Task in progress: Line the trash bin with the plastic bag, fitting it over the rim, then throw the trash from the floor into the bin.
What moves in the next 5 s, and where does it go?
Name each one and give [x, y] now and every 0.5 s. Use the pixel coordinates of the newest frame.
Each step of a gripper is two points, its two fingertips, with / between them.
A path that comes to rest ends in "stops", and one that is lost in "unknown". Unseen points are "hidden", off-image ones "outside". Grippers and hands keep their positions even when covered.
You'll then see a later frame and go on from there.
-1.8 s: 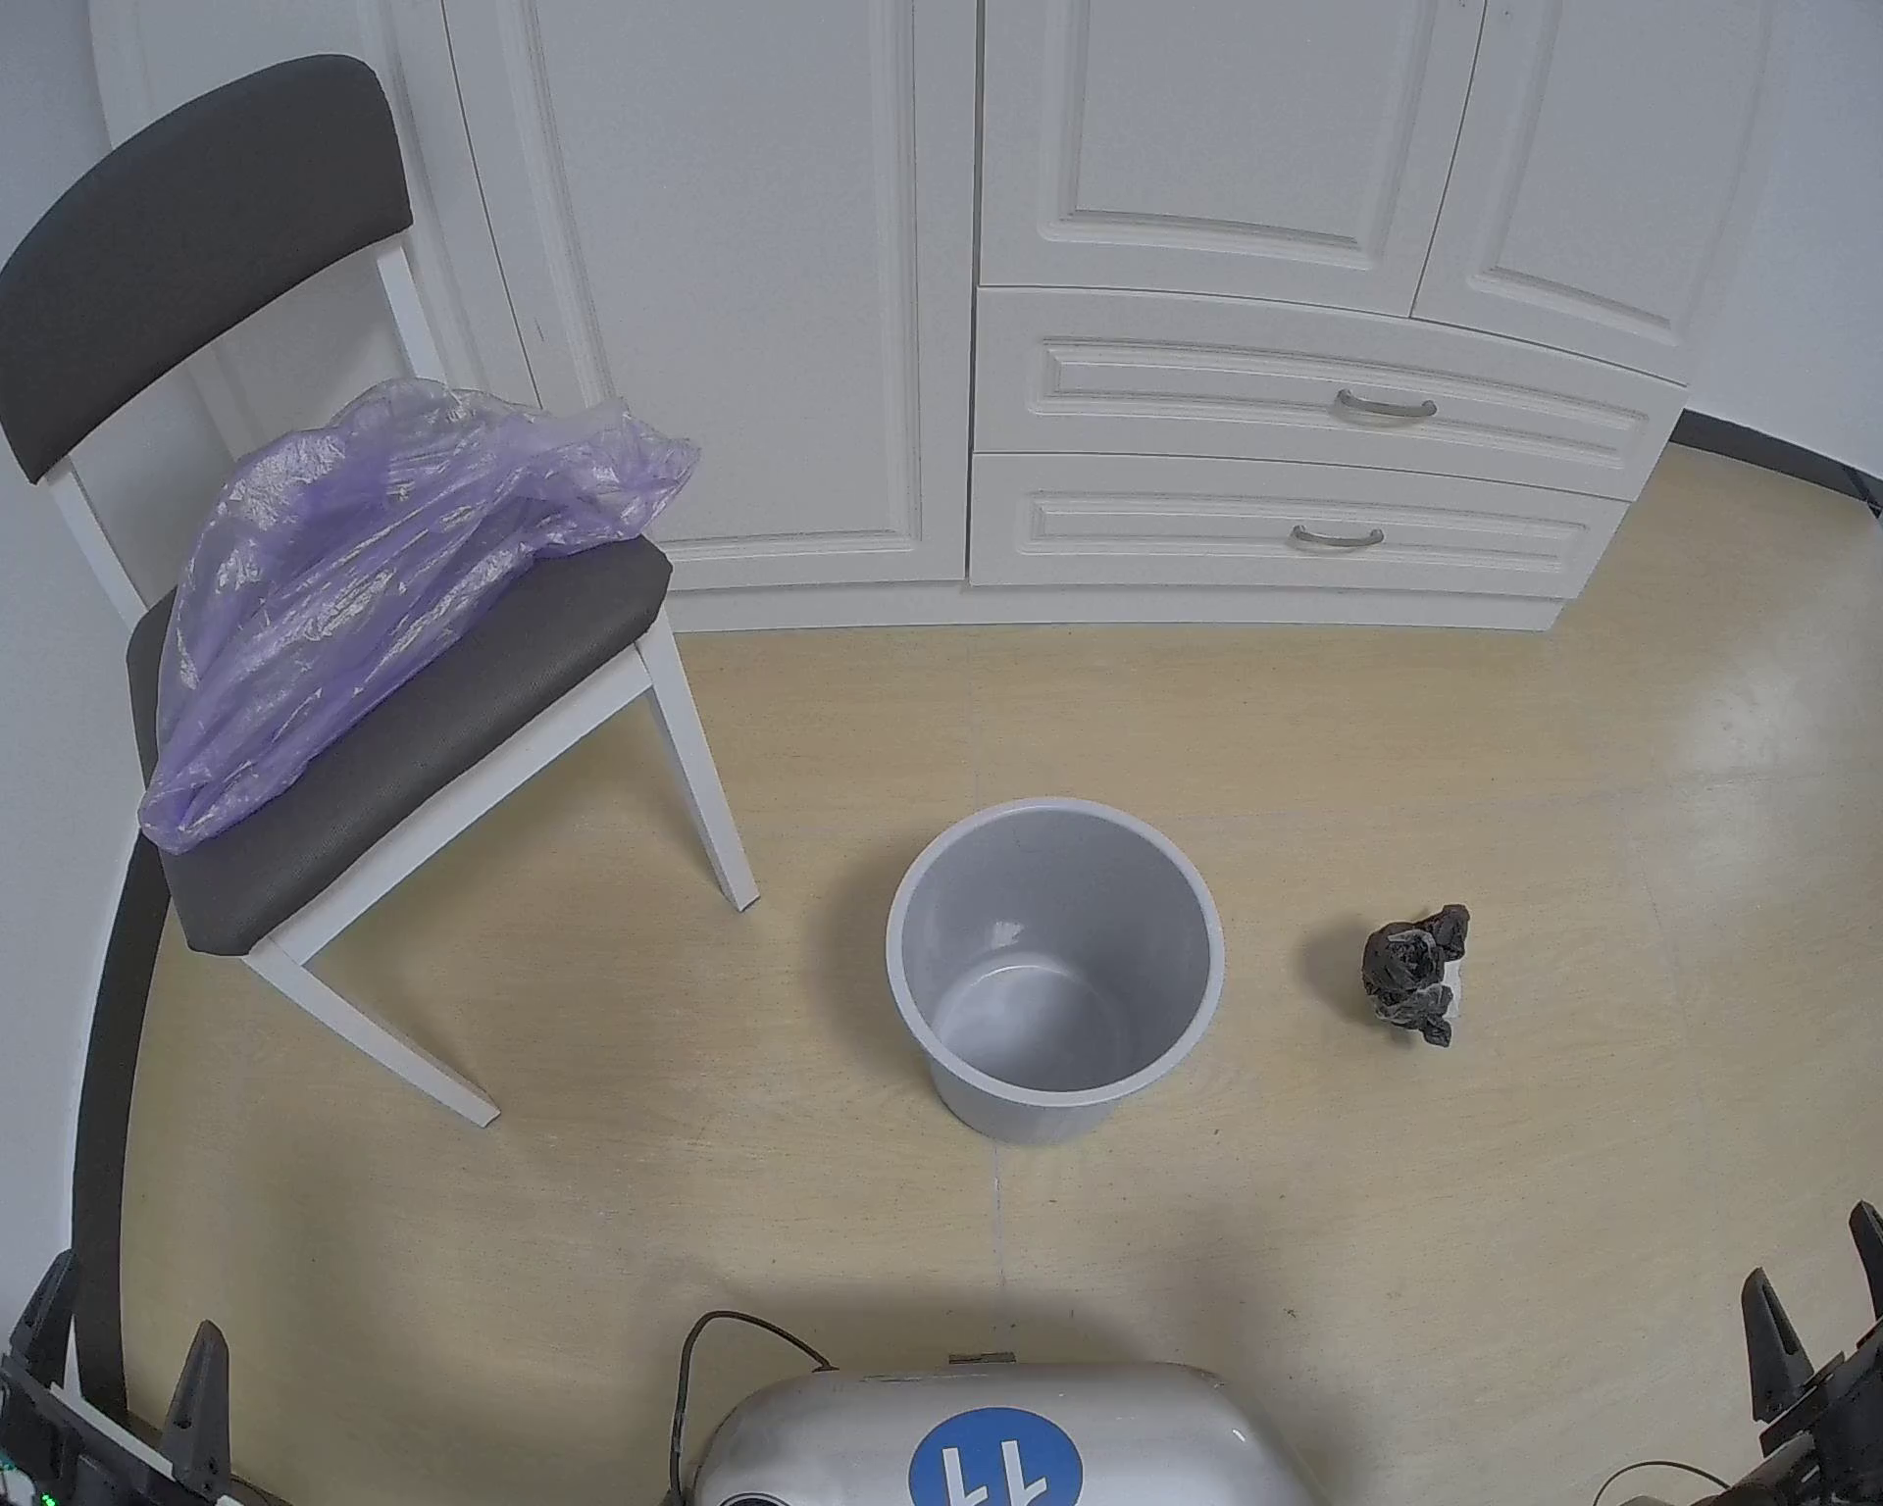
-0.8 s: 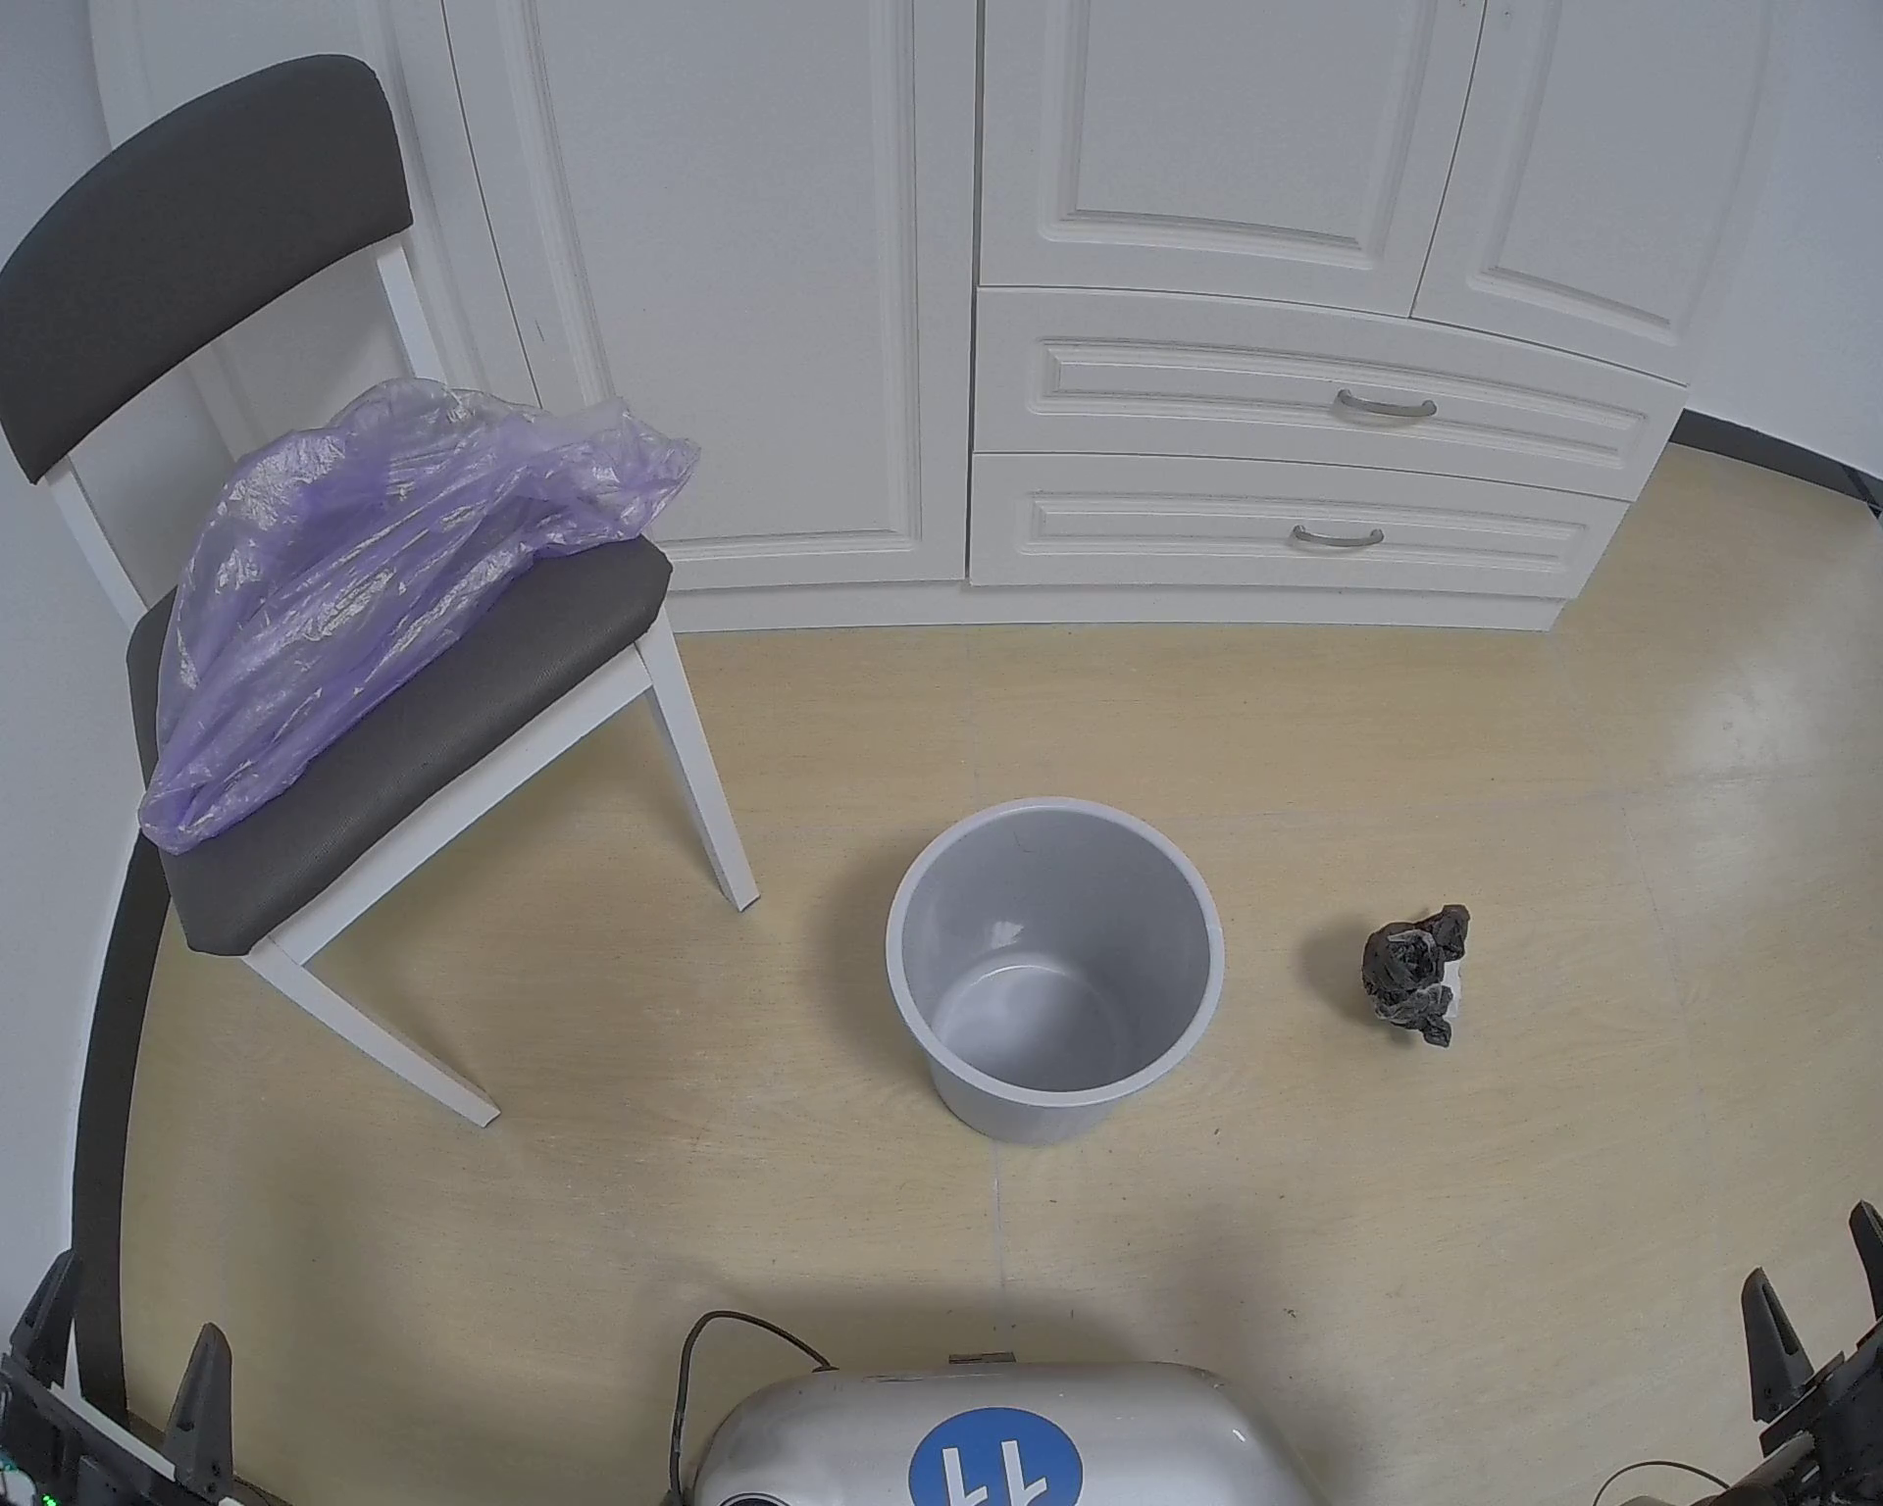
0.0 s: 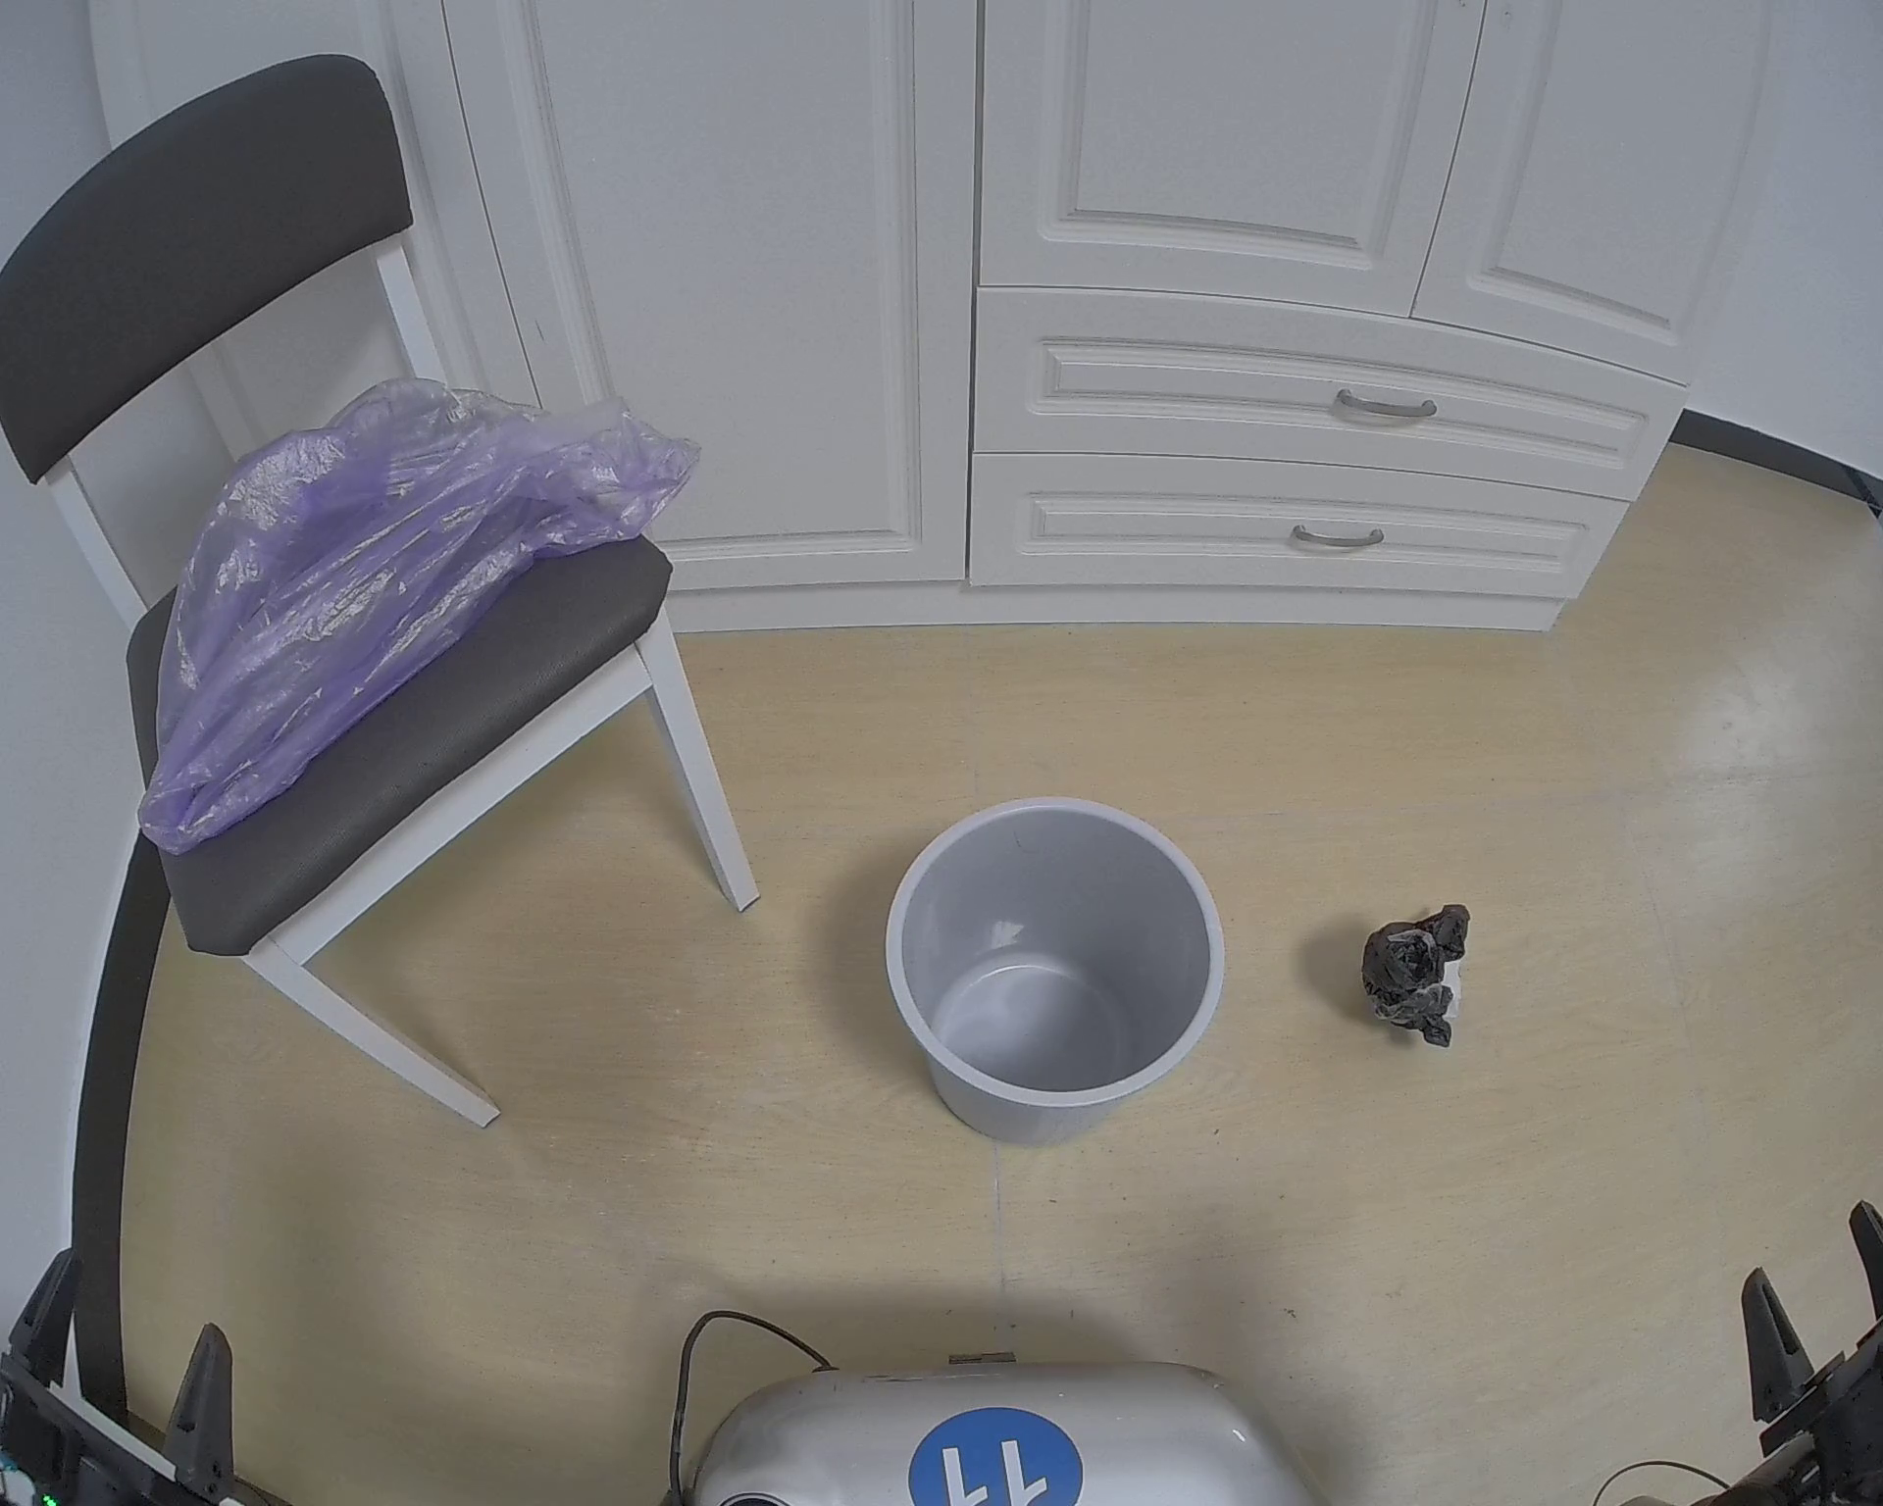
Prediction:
robot's left gripper: [81, 1264]/[219, 1335] [70, 1254]/[203, 1320] outside outside/[104, 835] [39, 836]/[164, 883] [46, 804]/[166, 847] [79, 774]/[194, 805] [84, 740]/[198, 767] [54, 624]/[169, 629] [78, 782]/[194, 809] [73, 761]/[185, 782]
robot's right gripper: [1756, 1277]/[1856, 1214] [1756, 1277]/[1856, 1213] [1859, 1162]/outside [1833, 883]/outside [1749, 848]/[1838, 829] [1746, 853]/[1836, 837] [1738, 834]/[1821, 832] [1754, 819]/[1831, 824] stops

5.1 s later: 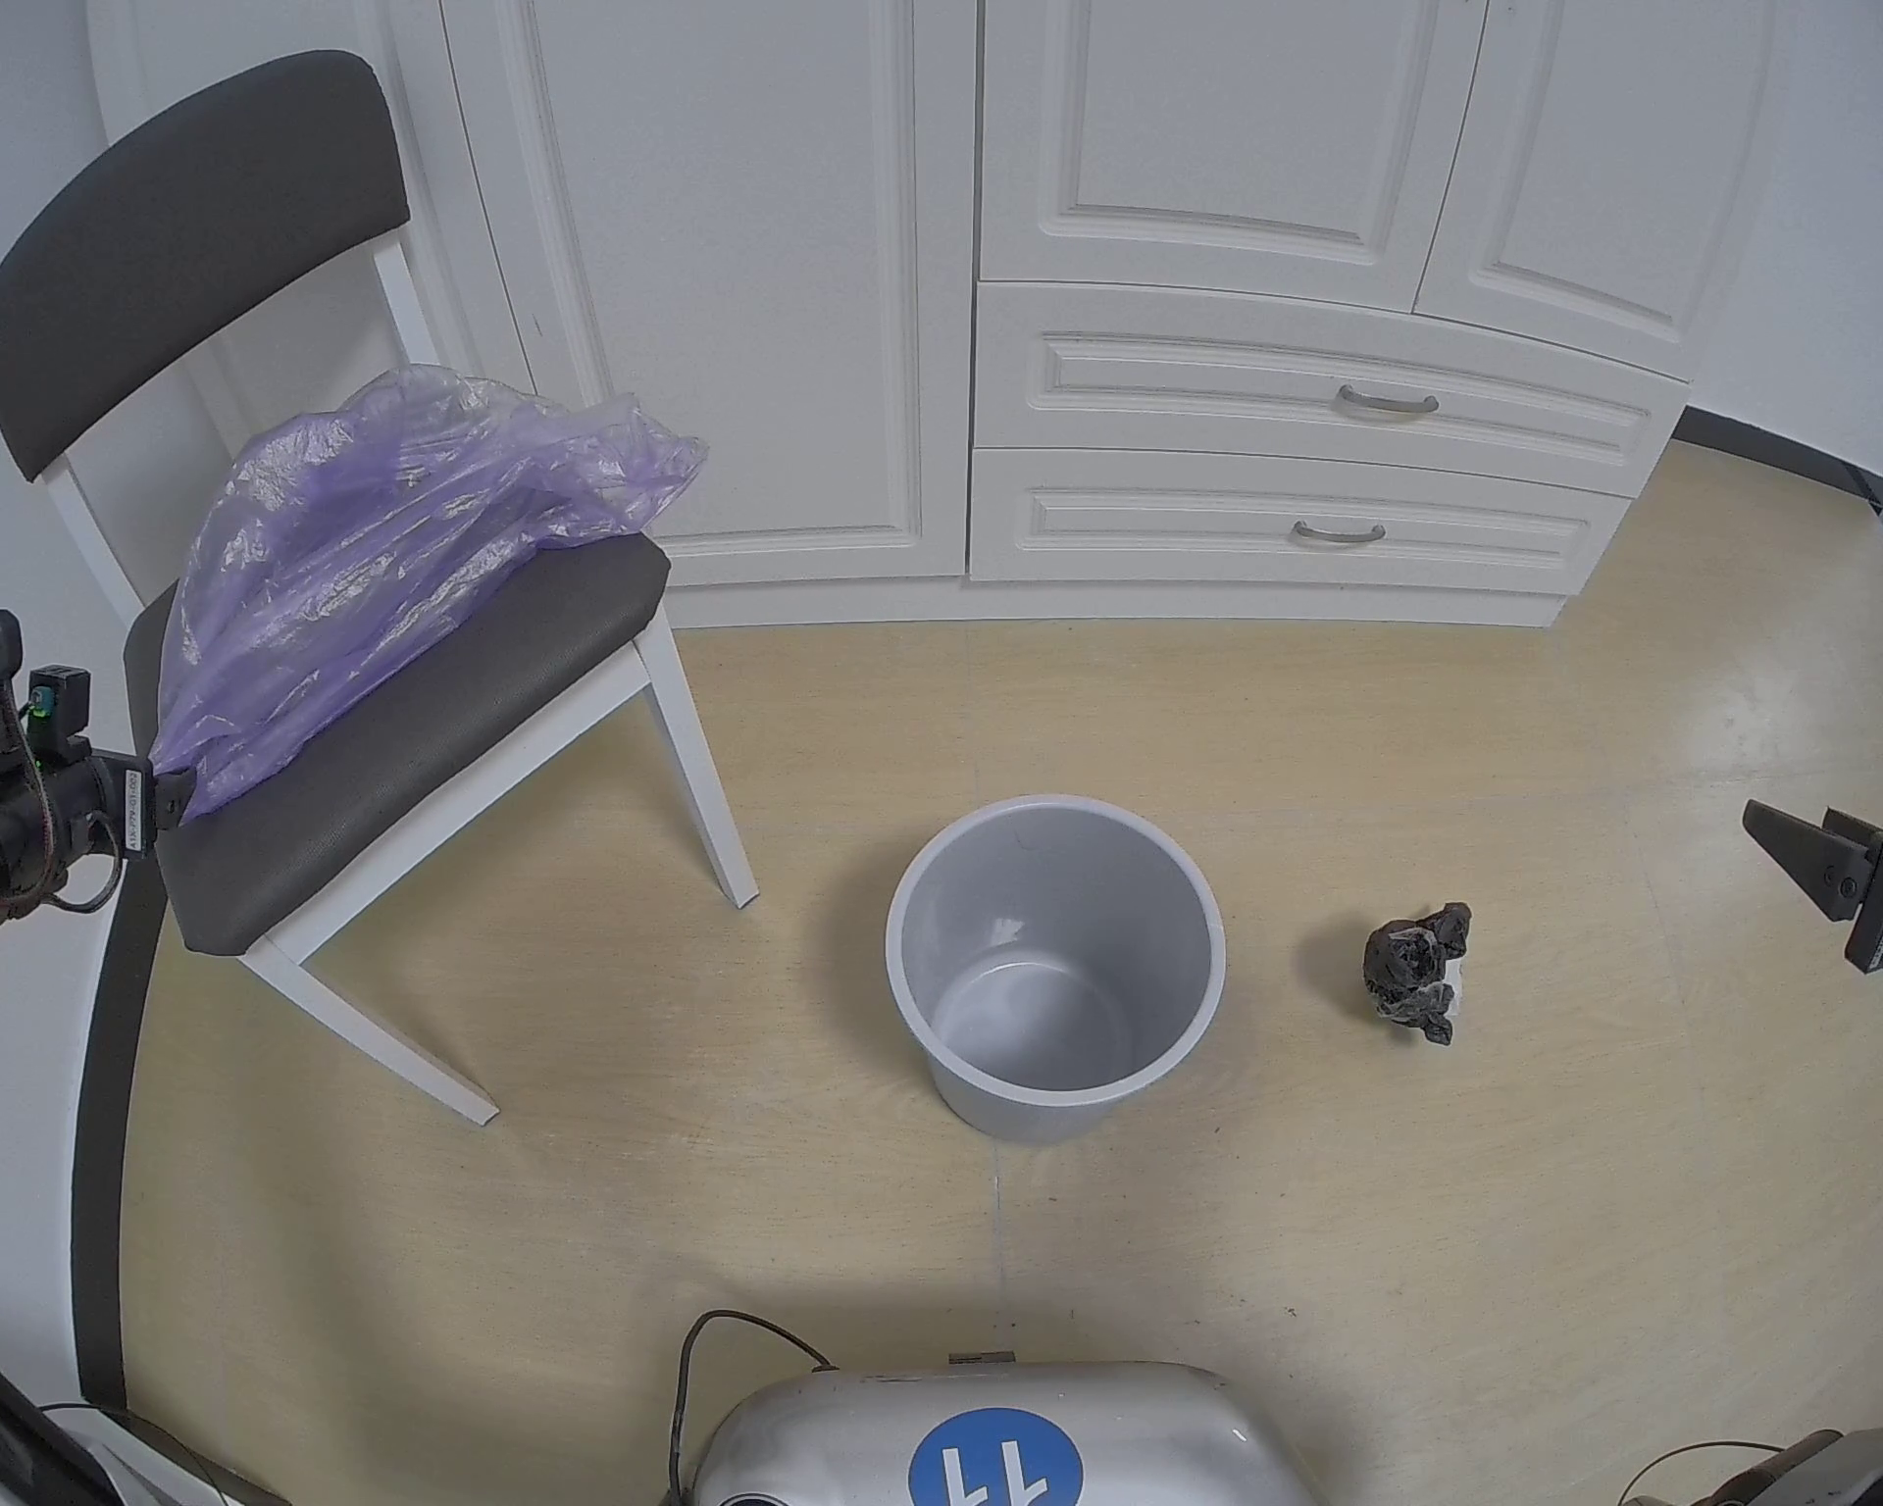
purple plastic bag: [385, 547] [385, 547] [385, 547] [385, 549] [385, 559] [415, 571] [535, 544] [691, 585] [905, 698] [986, 794] [977, 847]
robot's left gripper: [75, 762]/[187, 783] [77, 719]/[187, 726] [97, 716]/[207, 719] [120, 737]/[219, 726] [171, 731]/[177, 730] [236, 752]/[242, 752] [396, 641]/[404, 641] [627, 571]/[638, 573] [717, 603]/[729, 605] [711, 615]/[724, 618] [759, 646]/[773, 652]
robot's right gripper: [1753, 815]/[1828, 822] [1760, 806]/[1835, 818] [1763, 802]/[1838, 816] [1763, 801]/[1838, 816] [1765, 803]/[1839, 814] [1754, 822]/[1830, 817] [1742, 823]/[1826, 813] [1724, 829]/[1820, 810] [1671, 881]/[1776, 843] [1580, 952]/[1695, 901] [1464, 980]/[1590, 942]

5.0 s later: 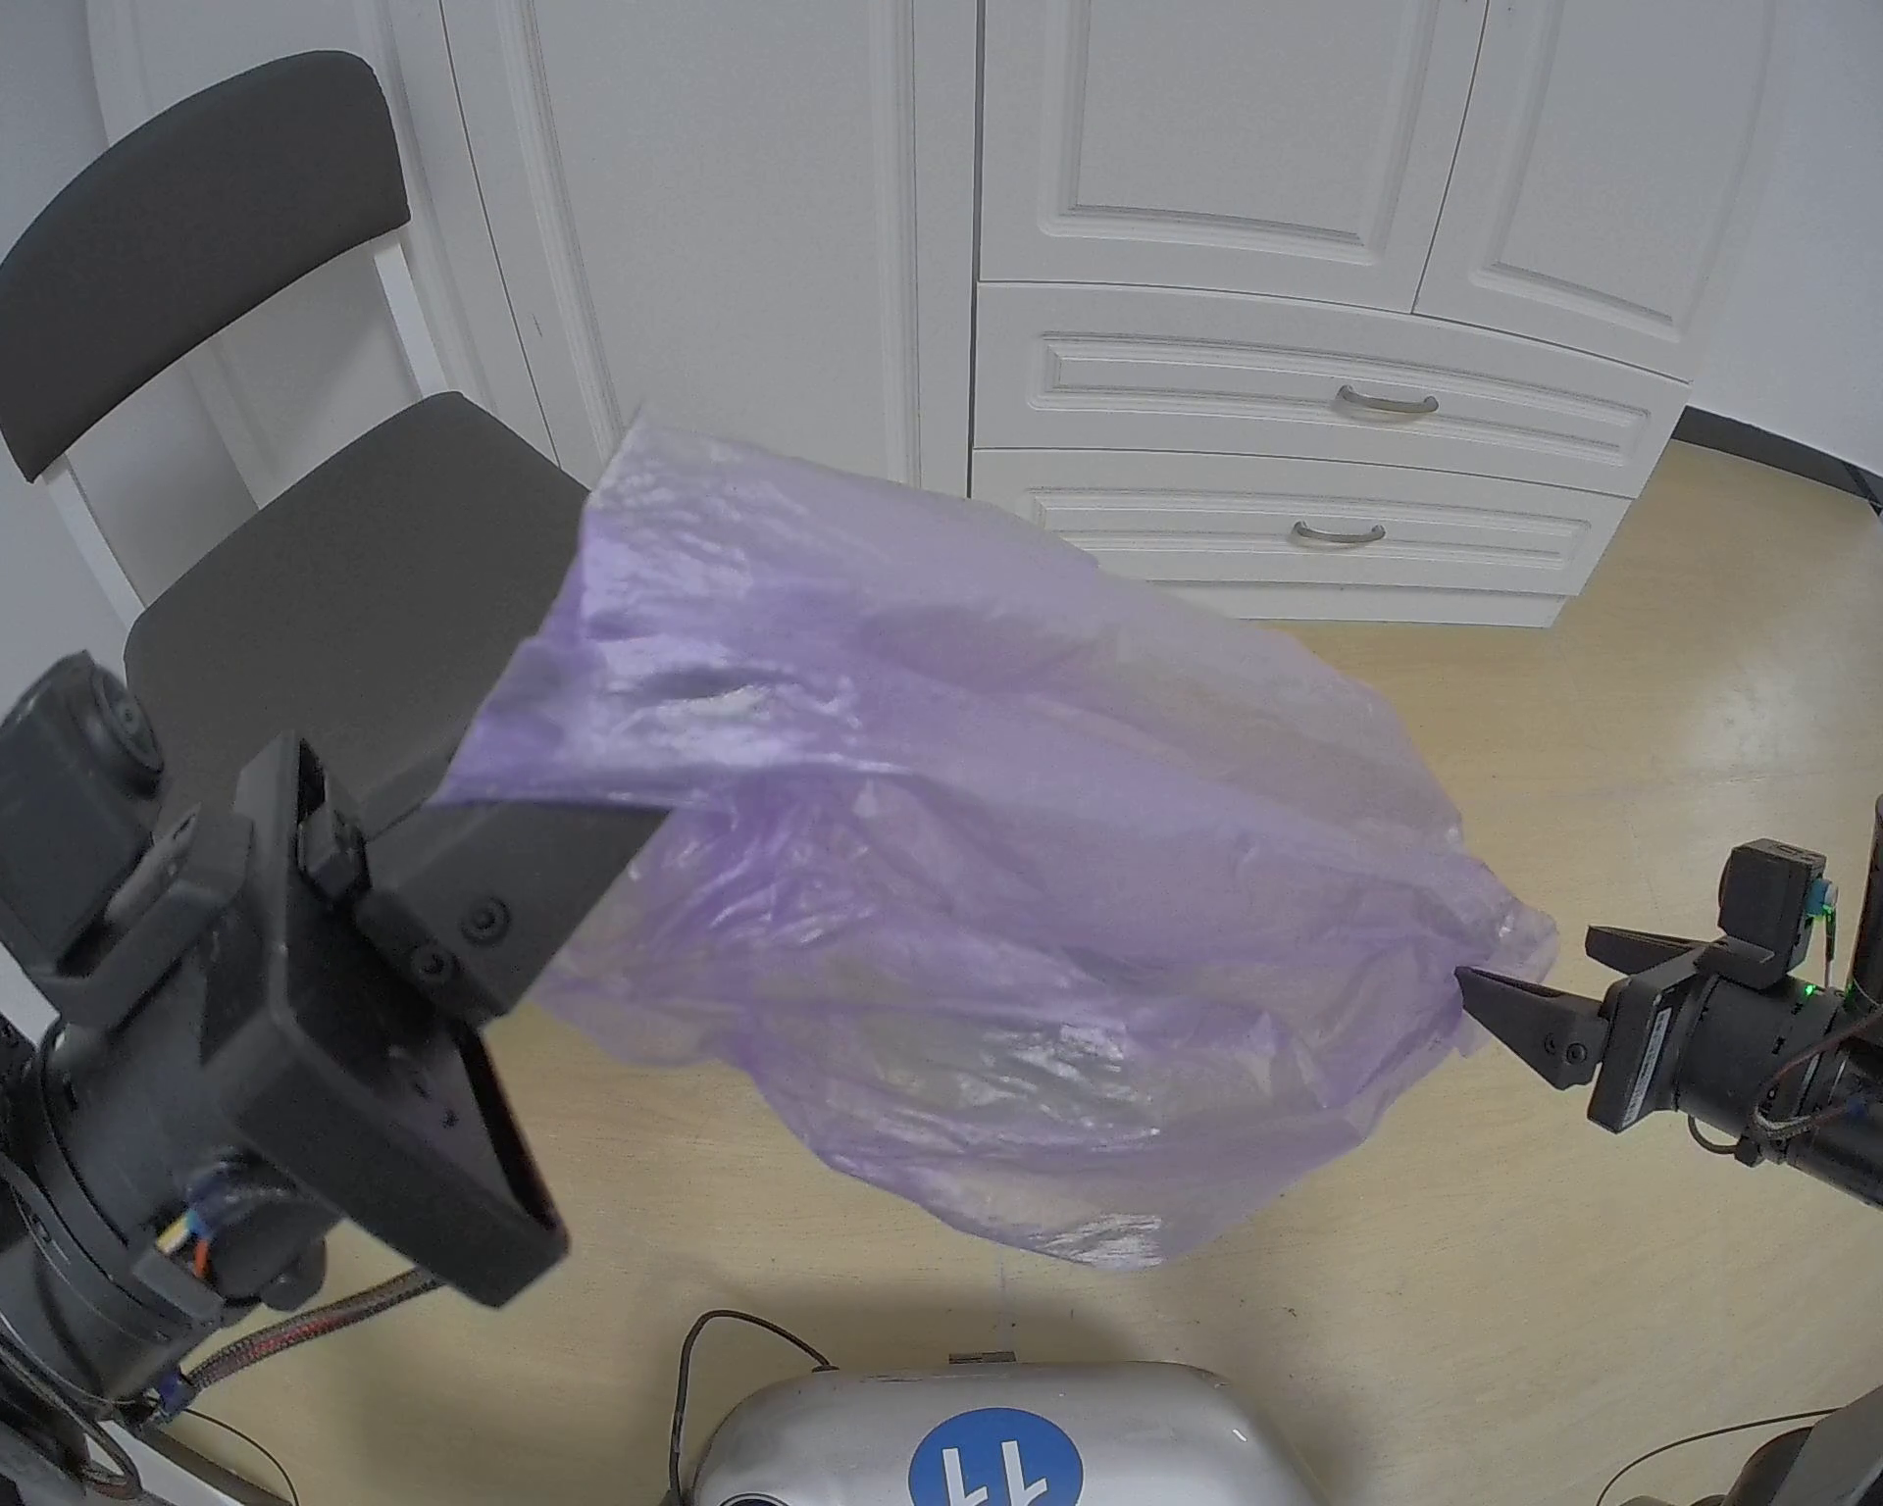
purple plastic bag: [977, 847] [824, 815] [750, 782] [761, 791] [744, 726] [712, 623] [748, 674] [792, 710] [949, 814] [1056, 916] [1108, 952]
robot's left gripper: [759, 646]/[773, 652] [659, 588]/[670, 595] [614, 509]/[622, 512] [620, 469]/[627, 469] [624, 482]/[631, 483] [551, 265]/[549, 251] [755, 316]/[762, 301] [827, 380]/[839, 371] [873, 571]/[888, 574] [915, 743]/[930, 750] [867, 794]/[882, 802]
robot's right gripper: [1464, 980]/[1590, 942] [1437, 982]/[1563, 956] [1364, 1001]/[1490, 978] [1326, 1095]/[1452, 1046] [1355, 1034]/[1479, 1004] [1317, 799]/[1411, 842] [1227, 938]/[1312, 970] [1241, 934]/[1316, 963] [1306, 934]/[1312, 935] [1356, 983]/[1362, 984] [1476, 916]/[1483, 914]

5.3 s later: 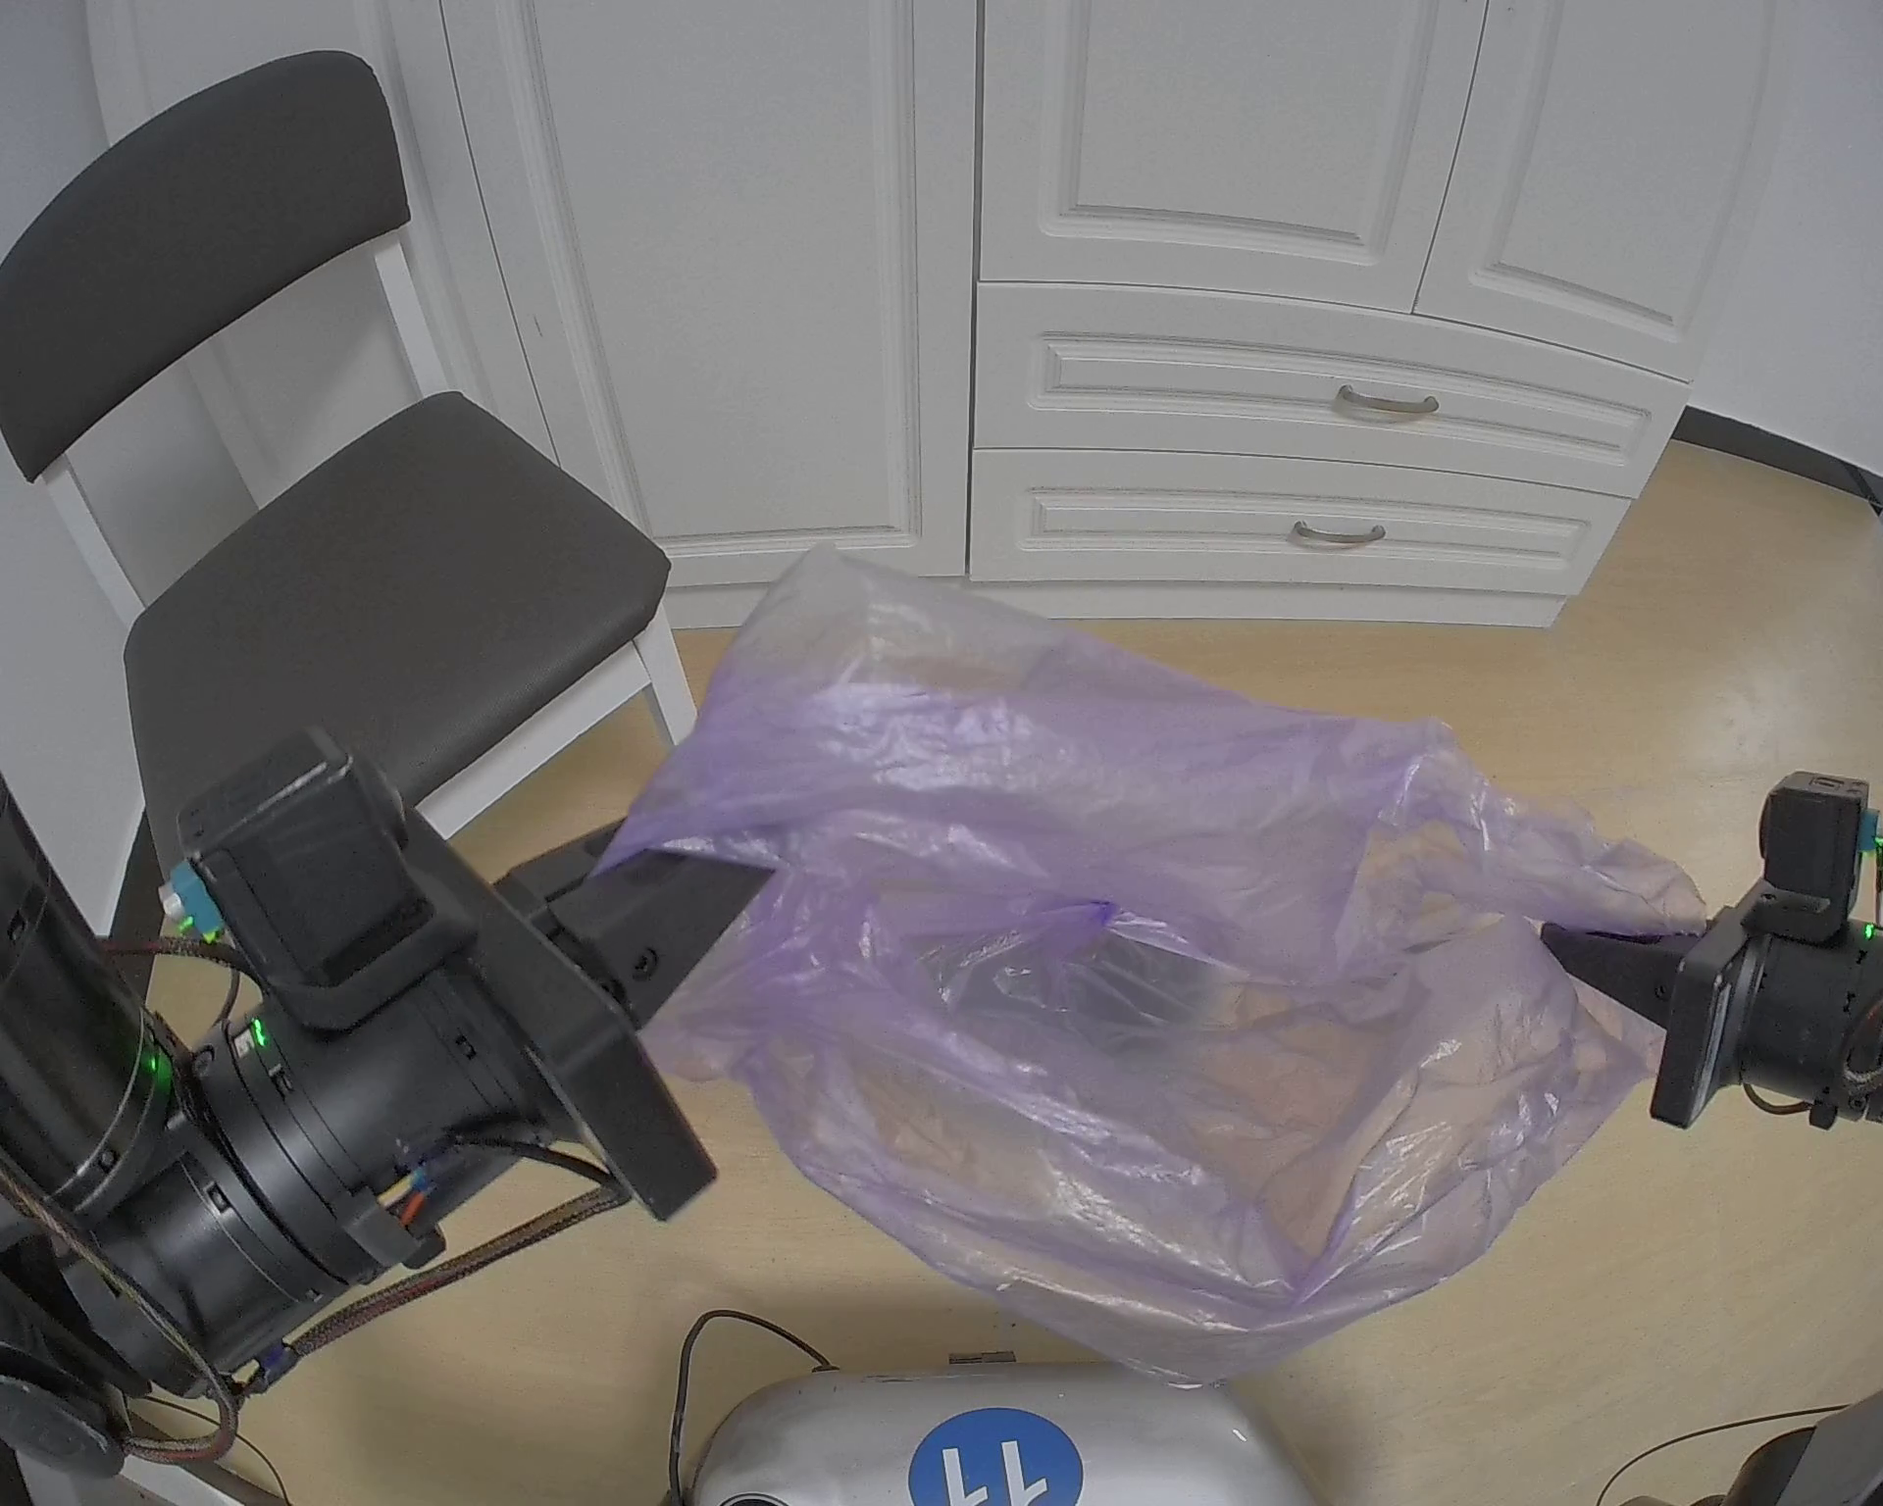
purple plastic bag: [1133, 965] [1148, 1009] [1133, 1024] [1130, 1015] [1126, 1007] [1124, 998] [1126, 981] [1130, 951] [1118, 962] [1120, 980] [1140, 947]
robot's left gripper: [796, 796]/[810, 803] [784, 903]/[797, 913] [744, 929]/[757, 937] [752, 939]/[764, 947] [751, 919]/[762, 925] [739, 902]/[750, 906] [750, 905]/[760, 908] [730, 893]/[738, 894] [712, 892]/[721, 893] [723, 914]/[732, 915] [863, 845]/[871, 847]
robot's right gripper: [1549, 939]/[1556, 935] [1578, 932]/[1584, 927] [1566, 958]/[1572, 954] [1552, 996]/[1558, 991] [1528, 1005]/[1535, 1000] [1510, 982]/[1516, 978] [1536, 985]/[1543, 981] [1543, 968]/[1549, 966] [1547, 987]/[1553, 984] [1557, 974]/[1564, 971] [1438, 846]/[1445, 842]

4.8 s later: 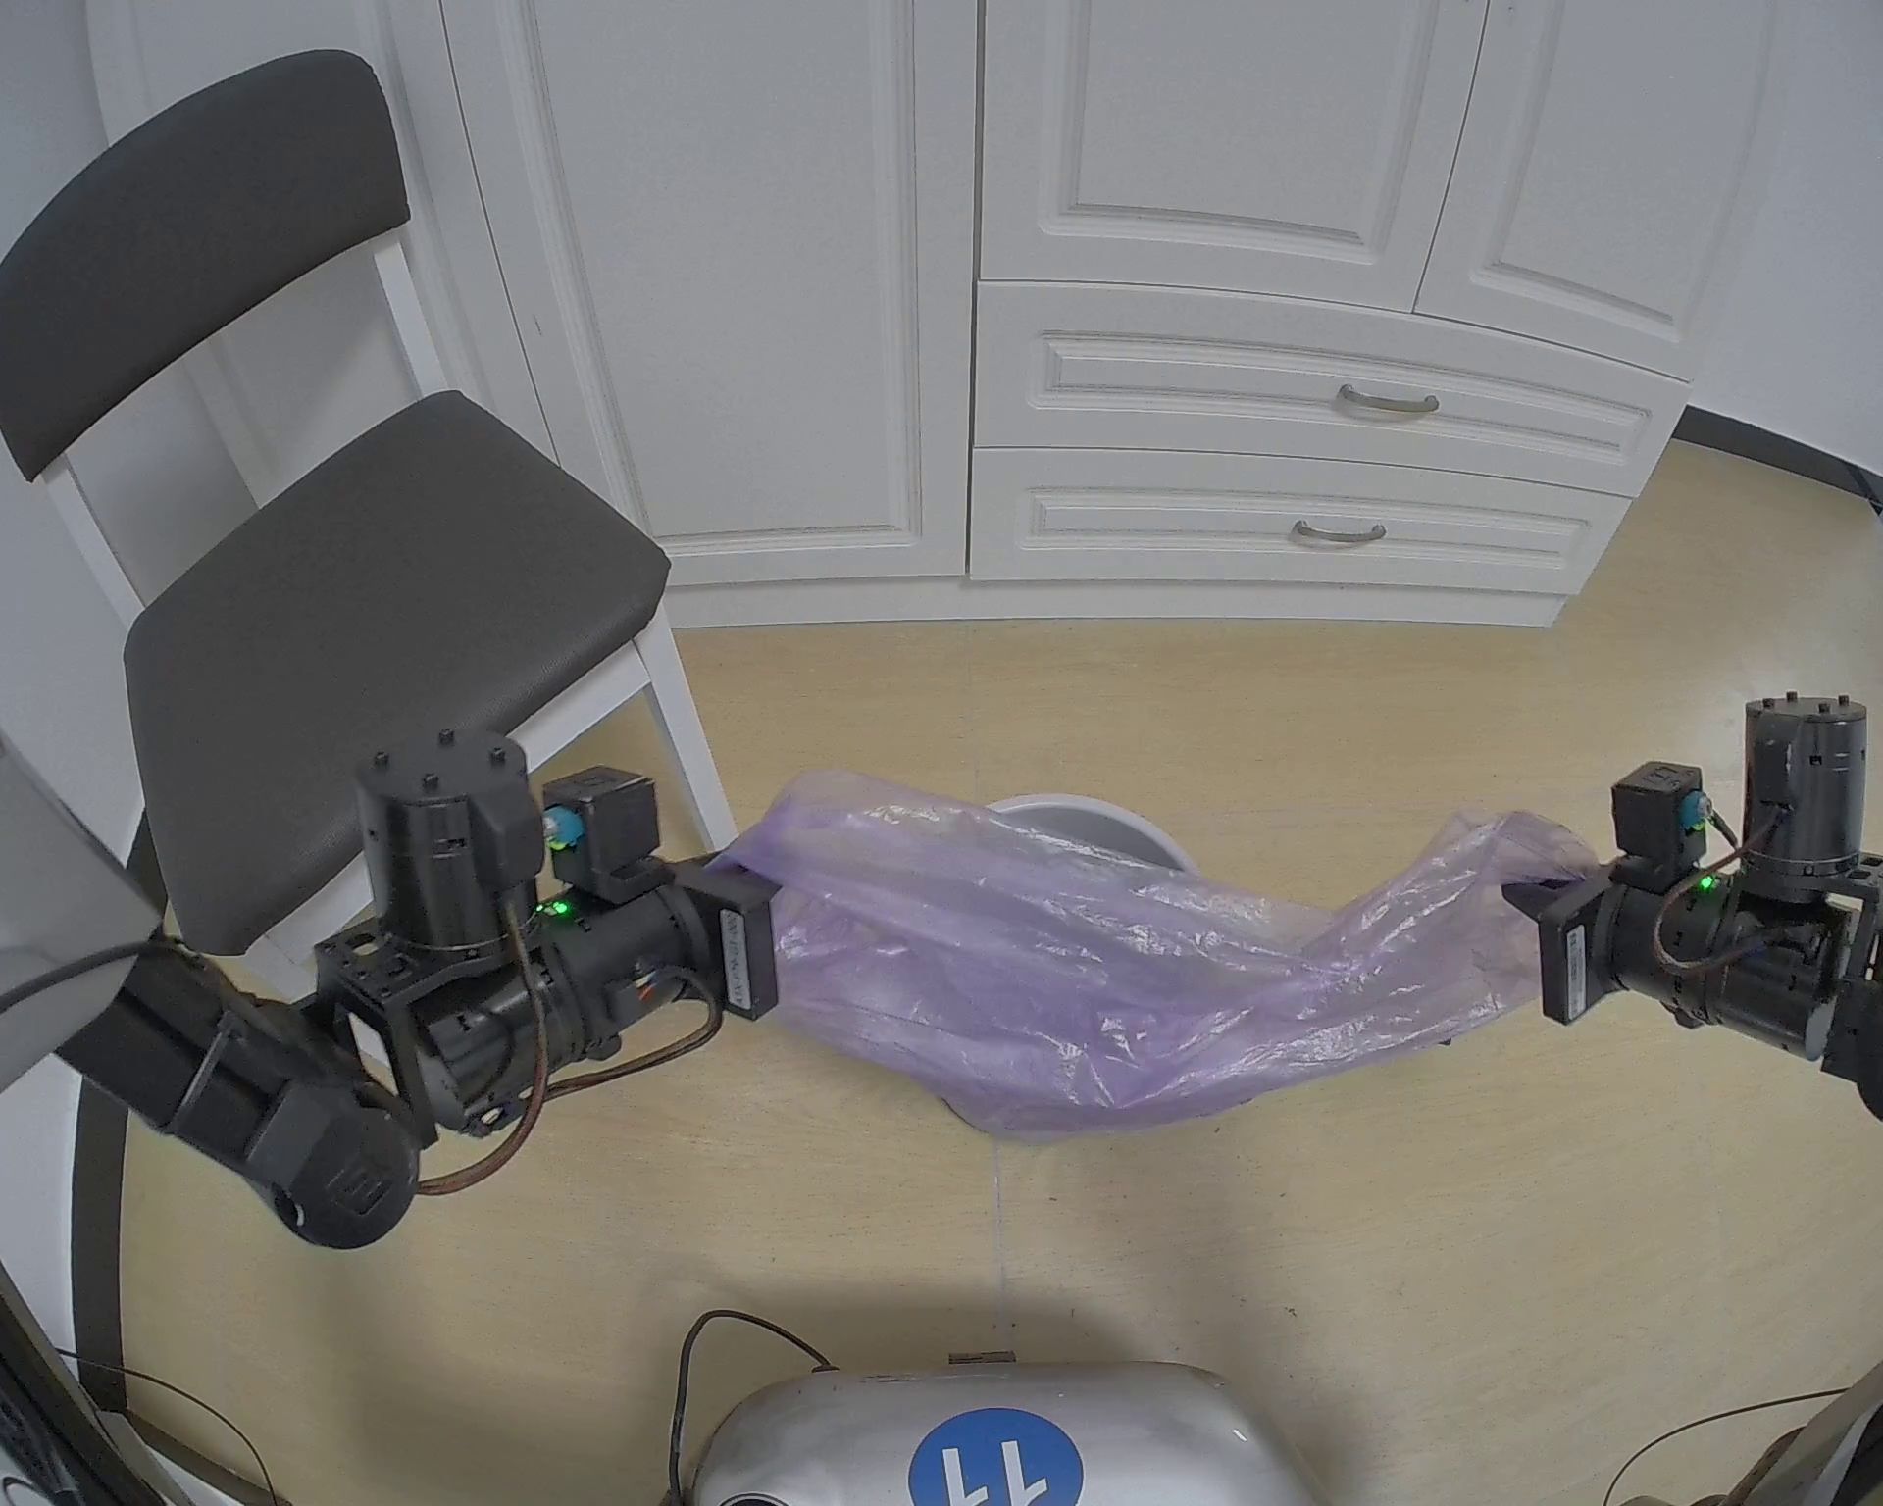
purple plastic bag: [1124, 965] [1165, 921] [1171, 953] [1102, 968] [1075, 982] [1053, 984] [1047, 969] [1086, 971] [1097, 959] [1083, 951] [1082, 976]
robot's left gripper: [784, 862]/[793, 864] [1006, 824]/[1016, 826] [1066, 891]/[1077, 892] [1033, 914]/[1043, 916] [986, 918]/[994, 918] [937, 871]/[944, 870] [941, 859]/[948, 858] [953, 863]/[959, 861] [879, 863]/[885, 861] [829, 877]/[835, 876] [803, 934]/[810, 933]
robot's right gripper: [1505, 882]/[1512, 878] [1317, 863]/[1324, 860] [1202, 902]/[1209, 900] [1128, 888]/[1135, 888] [1110, 916]/[1117, 917] [1079, 895]/[1084, 898] [1071, 909]/[1077, 912] [1200, 833]/[1204, 836] [1314, 849]/[1320, 849] [1382, 925]/[1388, 923] [1402, 963]/[1408, 959]

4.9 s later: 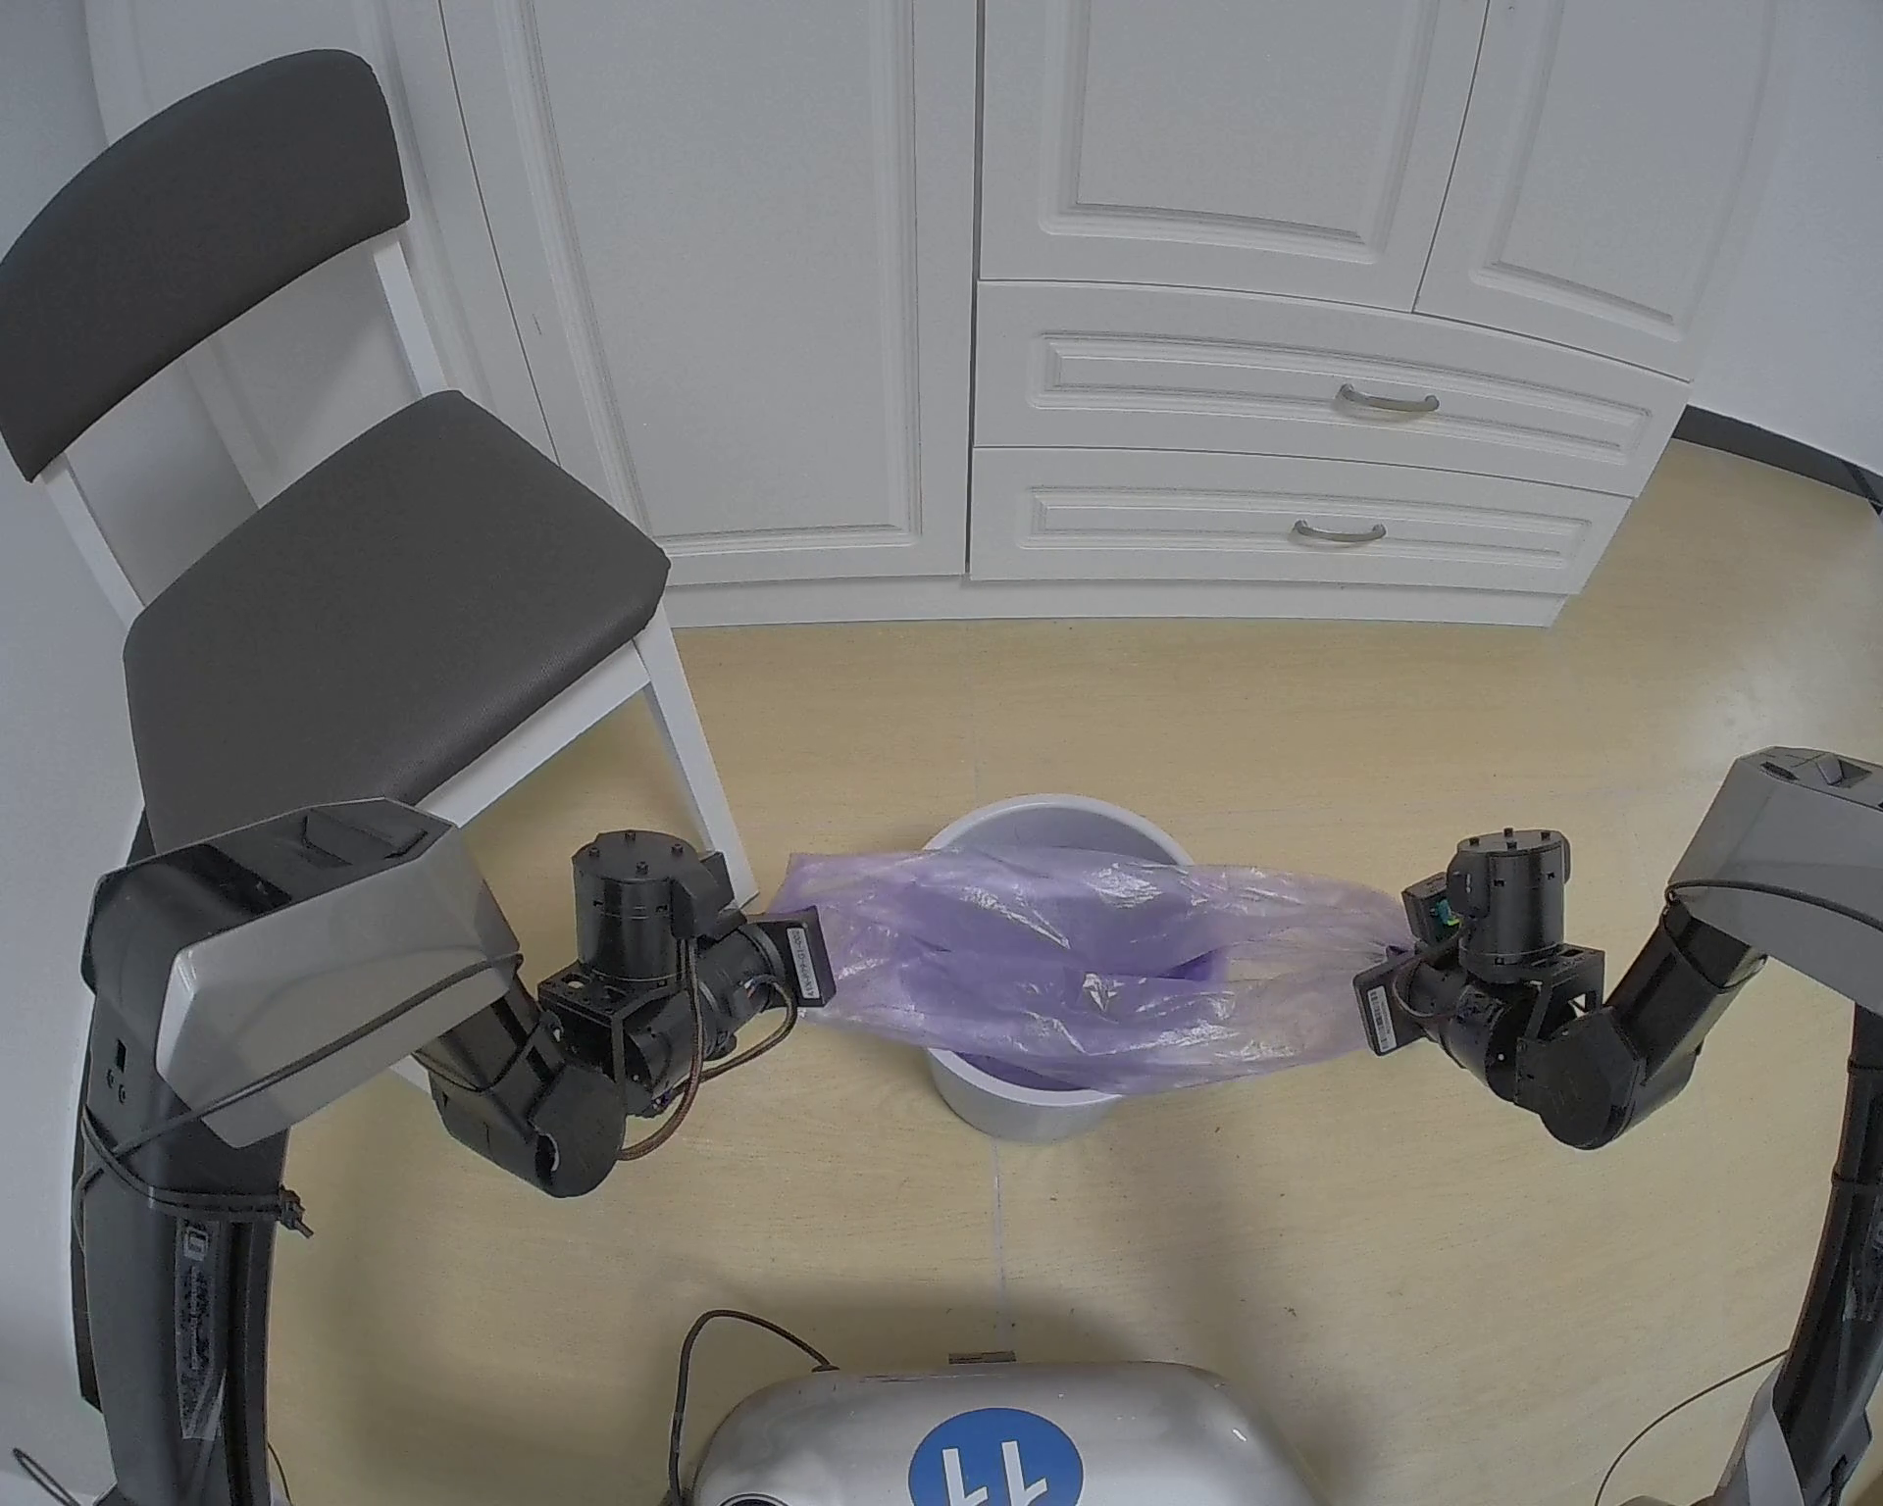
purple plastic bag: [1083, 968] [1077, 1009] [1079, 1025] [1077, 1022] [1070, 995] [1065, 984] [1064, 991] [1062, 1000] [1063, 1002] [1063, 1012] [1059, 1026]
robot's left gripper: [804, 917]/[811, 916] [804, 988]/[811, 988] [798, 1004]/[805, 1005] [828, 1007]/[835, 1008] [829, 952]/[837, 952] [838, 928]/[844, 928] [833, 950]/[840, 950] [820, 959]/[826, 959] [825, 948]/[832, 948] [821, 1008]/[828, 1009] [825, 1004]/[831, 1006]
robot's right gripper: [1397, 952]/[1403, 949] [1405, 1012]/[1410, 1007] [1399, 1035]/[1405, 1031] [1353, 1038]/[1358, 1034] [1338, 1006]/[1344, 1003] [1335, 1000]/[1341, 997] [1334, 1011]/[1340, 1008] [1337, 1020]/[1343, 1017] [1338, 1019]/[1343, 1016] [1322, 1016]/[1328, 1013] [1320, 1007]/[1326, 1004]

